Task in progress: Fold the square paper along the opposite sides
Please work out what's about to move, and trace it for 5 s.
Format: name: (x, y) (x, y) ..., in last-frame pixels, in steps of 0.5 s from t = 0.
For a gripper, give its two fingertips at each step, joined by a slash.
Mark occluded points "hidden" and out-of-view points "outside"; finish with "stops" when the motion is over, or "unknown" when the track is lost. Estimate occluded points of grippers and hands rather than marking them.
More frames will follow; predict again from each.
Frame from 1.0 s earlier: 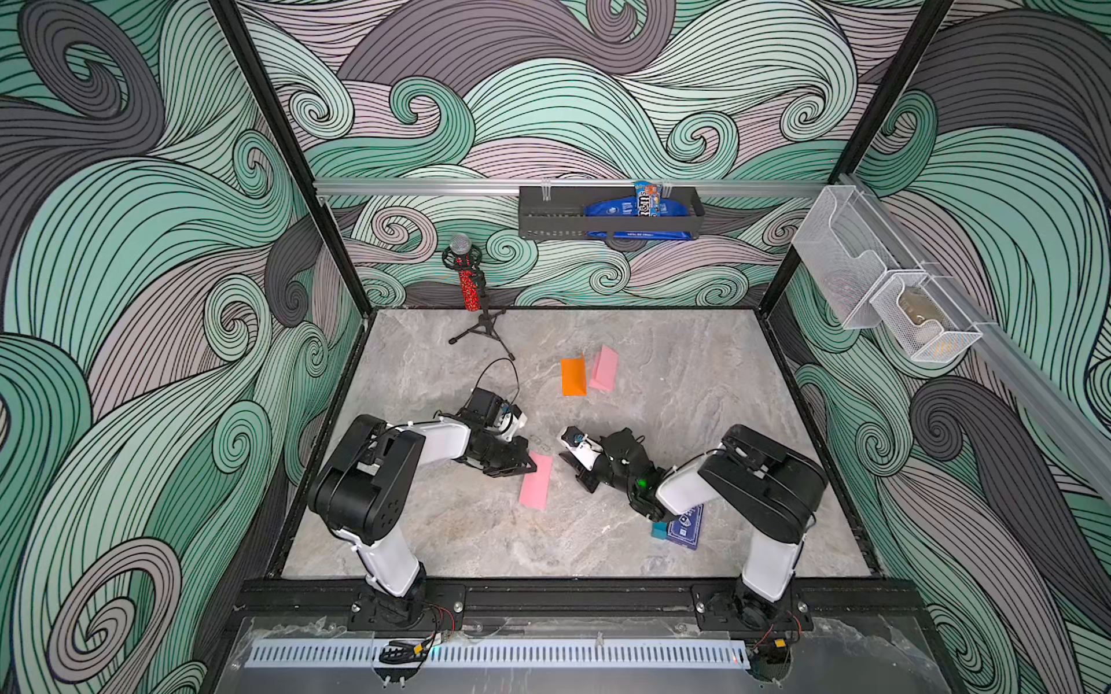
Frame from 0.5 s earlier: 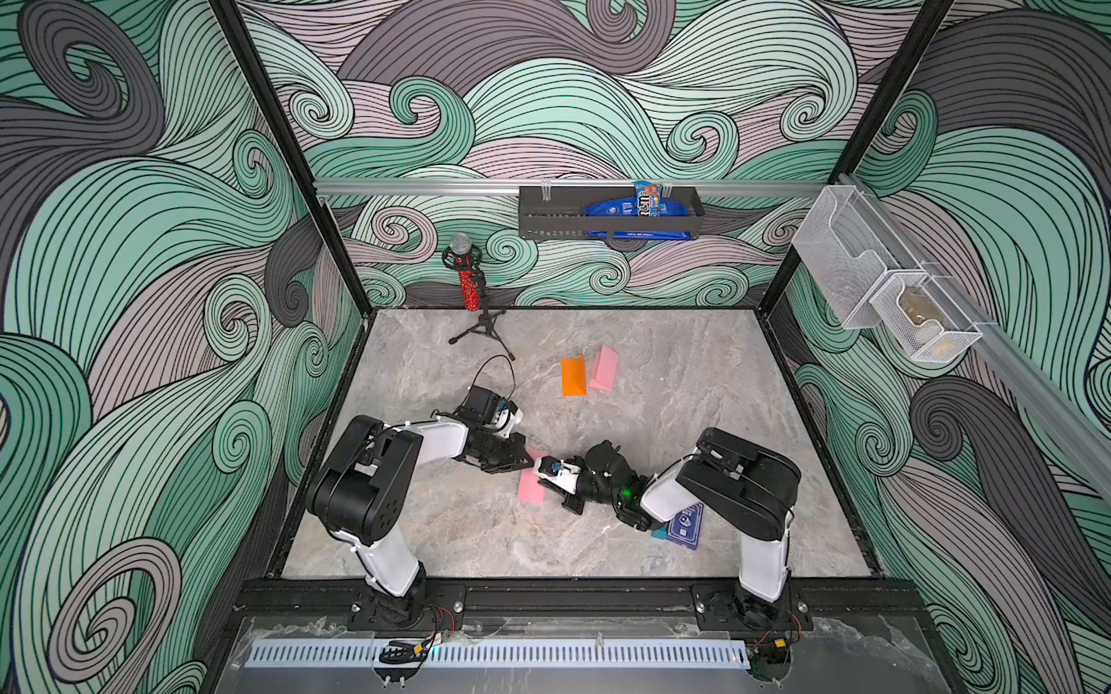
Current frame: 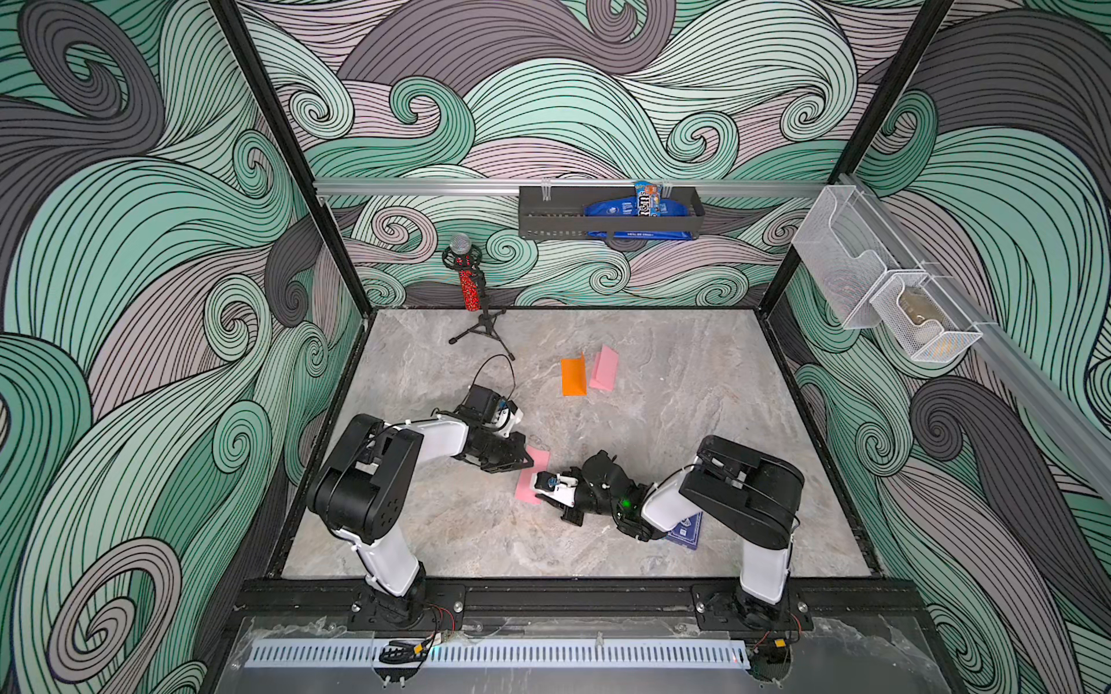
pink folded paper: (533, 475) (533, 475) (533, 474) (533, 474) (533, 474) (533, 474) (543, 453) (554, 427) stops
left gripper: (533, 463)/(533, 460) (533, 463)/(533, 459) (533, 462)/(533, 458) (533, 462)/(533, 458) (533, 462)/(533, 458) (533, 462)/(533, 458) (545, 442)/(545, 439) (552, 415)/(552, 411) (550, 410)/(550, 407) stops
right gripper: (535, 496)/(536, 493) (535, 483)/(537, 480) (535, 461)/(538, 457) (532, 449)/(535, 446) (535, 453)/(538, 450) (543, 446)/(549, 442) (555, 422)/(569, 411) (561, 446)/(562, 441) stops

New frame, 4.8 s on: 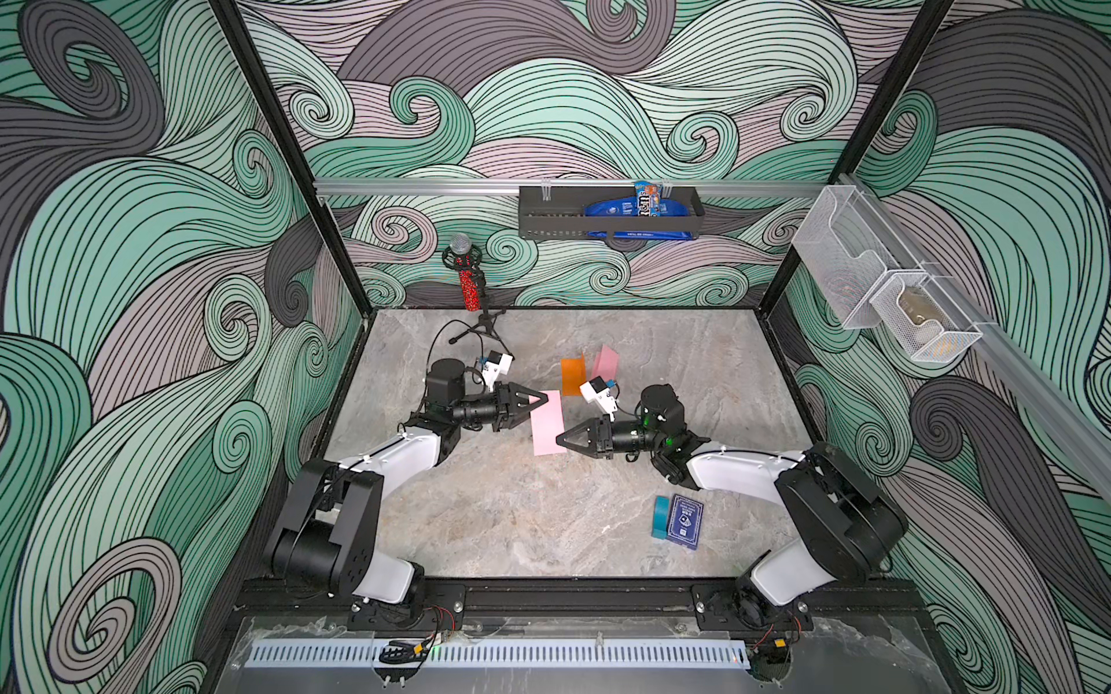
pink folded paper: (549, 423) (543, 429) (543, 429) (543, 430) (544, 434) (549, 431) (606, 375) (633, 363) (645, 367) stops
left gripper: (549, 401)/(549, 397) (545, 404)/(545, 401) (544, 404)/(544, 401) (542, 404)/(542, 400) (535, 402)/(537, 396) (529, 404)/(540, 389) (535, 410)/(545, 398) (539, 420)/(549, 411) (540, 423)/(550, 415) (540, 418)/(549, 408) (507, 410)/(490, 403)
right gripper: (555, 441)/(555, 437) (552, 446)/(552, 442) (552, 447)/(552, 443) (552, 448)/(552, 445) (555, 451)/(555, 448) (558, 450)/(560, 446) (610, 391)/(611, 388) (634, 378)/(635, 374) (648, 378)/(650, 374) (657, 372)/(665, 361) (674, 377)/(702, 371)

